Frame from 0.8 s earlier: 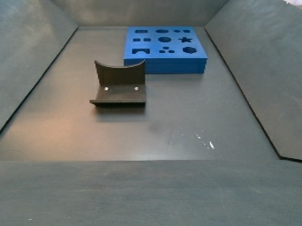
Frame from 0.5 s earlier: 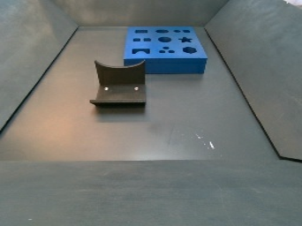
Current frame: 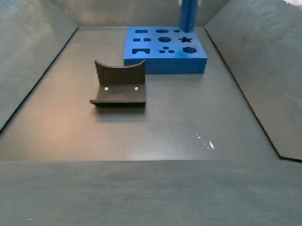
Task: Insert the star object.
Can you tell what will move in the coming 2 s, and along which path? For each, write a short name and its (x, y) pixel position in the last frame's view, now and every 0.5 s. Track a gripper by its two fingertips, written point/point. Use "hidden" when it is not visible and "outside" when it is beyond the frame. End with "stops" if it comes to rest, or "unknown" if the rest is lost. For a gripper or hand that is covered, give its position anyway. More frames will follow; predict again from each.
blue star-shaped peg: (189, 12) (192, 21) (190, 22) (189, 24) (192, 30)
robot gripper: (180, 5)/(199, 7) (184, 15)/(202, 17) (181, 17)/(199, 19) (180, 19)/(198, 21) (183, 25)/(200, 27)

